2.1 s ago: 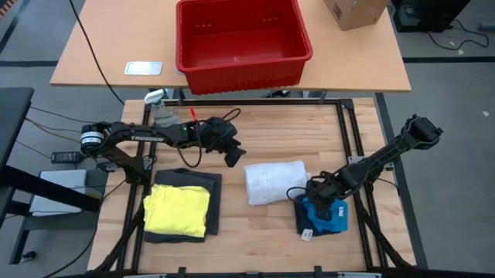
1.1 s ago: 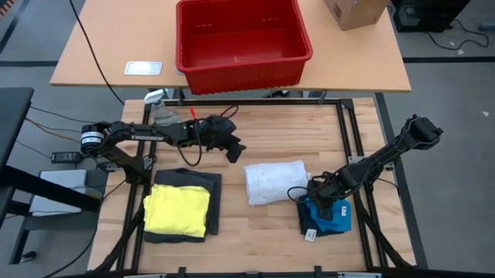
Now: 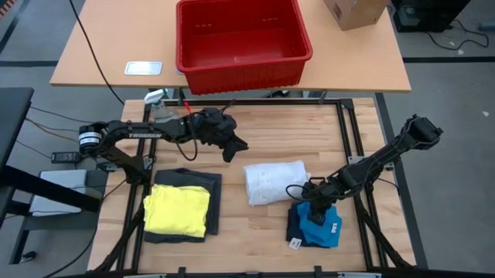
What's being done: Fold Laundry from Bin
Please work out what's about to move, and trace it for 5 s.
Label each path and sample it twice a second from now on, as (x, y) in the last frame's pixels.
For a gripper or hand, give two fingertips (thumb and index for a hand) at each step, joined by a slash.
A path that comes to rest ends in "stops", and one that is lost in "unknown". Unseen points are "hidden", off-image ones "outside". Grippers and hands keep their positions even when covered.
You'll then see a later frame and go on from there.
folded bright blue garment: (319, 225) (320, 224) (320, 222) (319, 219) (320, 220) (317, 225) (294, 224) (274, 202) (272, 180) (281, 178) (282, 178)
folded navy garment with white tag: (309, 225) (310, 225) (311, 223) (310, 220) (310, 221) (305, 224) (284, 220) (269, 198) (268, 177) (273, 176) (274, 176)
robot's left gripper: (247, 145)/(248, 148) (252, 138)/(253, 139) (256, 130)/(256, 131) (254, 132)/(254, 132) (252, 132)/(252, 132) (258, 166)/(258, 167) (248, 183)/(248, 183) (241, 168)/(241, 168) (243, 157)/(243, 157) (264, 162)/(264, 162) (268, 172)/(268, 173)
robot's right gripper: (311, 214)/(311, 212) (312, 216)/(313, 214) (312, 213)/(312, 211) (310, 209)/(310, 207) (311, 211)/(311, 209) (310, 213)/(312, 211) (292, 224)/(293, 223) (267, 189)/(268, 188) (283, 174)/(285, 174) (286, 170)/(288, 170) (284, 170)/(292, 171)

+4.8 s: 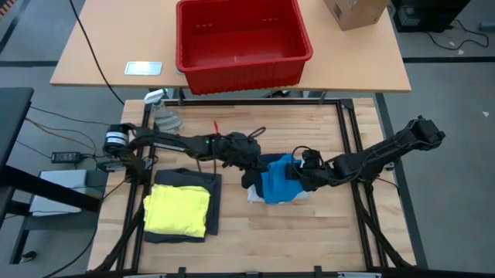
robot's left gripper: (268, 169)/(268, 170) (266, 169)/(267, 170) (265, 156)/(266, 156) (247, 128)/(247, 128) (240, 134)/(240, 134) (226, 125)/(226, 125) (226, 129)/(226, 130) (227, 128)/(227, 129) (227, 136)/(227, 137) stops
robot's right gripper: (286, 170)/(290, 170) (285, 173)/(293, 173) (284, 177)/(291, 173) (286, 169)/(292, 165) (284, 166)/(289, 160) (281, 173)/(284, 162) (275, 175)/(277, 164) (274, 176)/(274, 171) (282, 179)/(282, 176) (288, 181)/(288, 178) (287, 180)/(287, 177)

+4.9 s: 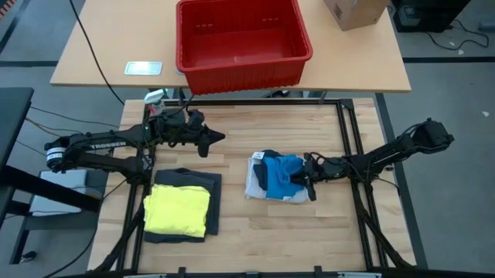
folded bright blue garment: (284, 177) (285, 177) (281, 175) (282, 175) (282, 175) (281, 174) (282, 176) (283, 173) (285, 170) (285, 162) (285, 161)
folded navy garment with white tag: (275, 172) (276, 171) (272, 171) (272, 171) (272, 171) (273, 171) (275, 172) (276, 169) (278, 166) (278, 158) (278, 157)
folded white garment: (278, 181) (278, 181) (278, 181) (278, 181) (278, 181) (278, 181) (278, 181) (278, 177) (279, 174) (279, 166) (280, 166)
robot's left gripper: (225, 136)/(225, 136) (225, 136)/(225, 136) (228, 150)/(229, 151) (245, 166)/(250, 169) (253, 169)/(260, 172) (256, 174)/(263, 175) (267, 176)/(274, 180) (273, 176)/(275, 177) (278, 172)/(280, 173) (278, 163)/(280, 164) (273, 160)/(277, 161)
robot's right gripper: (287, 180)/(287, 178) (288, 179)/(288, 177) (275, 171)/(276, 166) (281, 159)/(287, 152) (293, 175)/(305, 170) (288, 175)/(299, 177) (285, 179)/(294, 179) (284, 180)/(287, 180) (284, 177)/(285, 177) (284, 170)/(285, 170) (288, 165)/(290, 165)

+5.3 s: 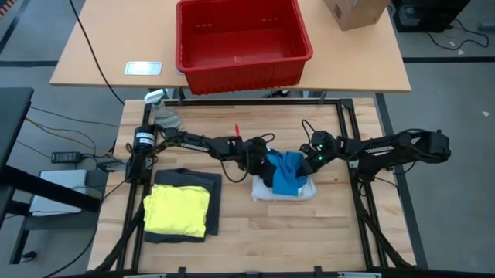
folded bright blue garment: (287, 173) (284, 171) (282, 168) stops
red plastic bin: (243, 43) (243, 43) (243, 43) (243, 43) (243, 43) (248, 49) (253, 59) (254, 66) stops
hand on the left: outside outside outside (196, 248)/(187, 235) (199, 245)/(189, 230) (206, 258)/(199, 243) (212, 273)/(207, 258) outside outside outside outside
robot's left gripper: (268, 174)/(274, 177) (247, 163)/(253, 168) (235, 76)/(240, 82) (224, 64)/(228, 73) (222, 57)/(227, 68) (233, 74)/(235, 83) (240, 105)/(240, 115) (233, 100)/(235, 110) (225, 95)/(232, 103) (253, 140)/(258, 148) (256, 184)/(264, 191)
robot's right gripper: (292, 177)/(294, 176) (296, 169)/(299, 170) (298, 155)/(302, 155) (298, 147)/(304, 150) (298, 149)/(303, 152) (297, 156)/(302, 158) (296, 159)/(301, 160) (296, 156)/(300, 157) (297, 159)/(303, 160) (298, 167)/(303, 167) (300, 179)/(304, 177)

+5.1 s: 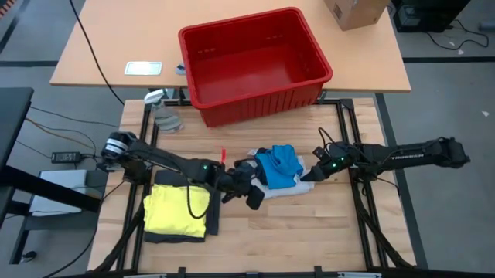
robot's left gripper: (256, 188)/(264, 194) (255, 194)/(263, 200) (252, 175)/(262, 179) (246, 172)/(255, 175) (241, 182)/(249, 183) (241, 184)/(249, 186) (243, 183)/(251, 185) (251, 184)/(258, 186) (252, 180)/(259, 183) (252, 176)/(258, 179) (262, 168)/(264, 171)
robot's right gripper: (300, 180)/(304, 178) (299, 178)/(303, 178) (299, 172)/(305, 172) (305, 165)/(313, 165) (300, 170)/(308, 168) (290, 174)/(296, 169) (299, 173)/(308, 171) (297, 174)/(305, 173) (295, 172)/(302, 170) (285, 174)/(291, 171) (282, 177)/(285, 174)

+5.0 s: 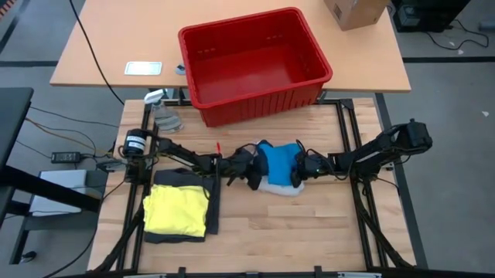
folded bright blue garment: (281, 164) (281, 163) (284, 163) (283, 161) (285, 156) (295, 131) (289, 80) (275, 74) (261, 68) (259, 72) (259, 79)
folded navy garment with white tag: (275, 162) (276, 161) (279, 160) (279, 158) (282, 153) (288, 128) (281, 78) (268, 73) (255, 69) (254, 73) (254, 79)
folded white garment: (278, 171) (278, 171) (280, 170) (280, 170) (283, 164) (289, 137) (282, 85) (268, 82) (254, 80) (252, 85) (253, 93)
robot's left gripper: (262, 168)/(264, 171) (263, 169)/(264, 170) (268, 167)/(269, 168) (269, 166)/(270, 167) (273, 161)/(273, 162) (282, 133)/(283, 135) (273, 80)/(274, 82) (247, 46)/(248, 46) (232, 75)/(237, 76) (224, 66)/(232, 69) (219, 82)/(227, 85)
robot's right gripper: (282, 177)/(285, 174) (283, 176)/(284, 175) (281, 175)/(282, 174) (280, 173)/(281, 173) (281, 168)/(281, 167) (286, 145)/(286, 144) (279, 93)/(280, 92) (263, 53)/(264, 52) (270, 72)/(275, 70) (281, 66)/(289, 63) (283, 94)/(291, 90)

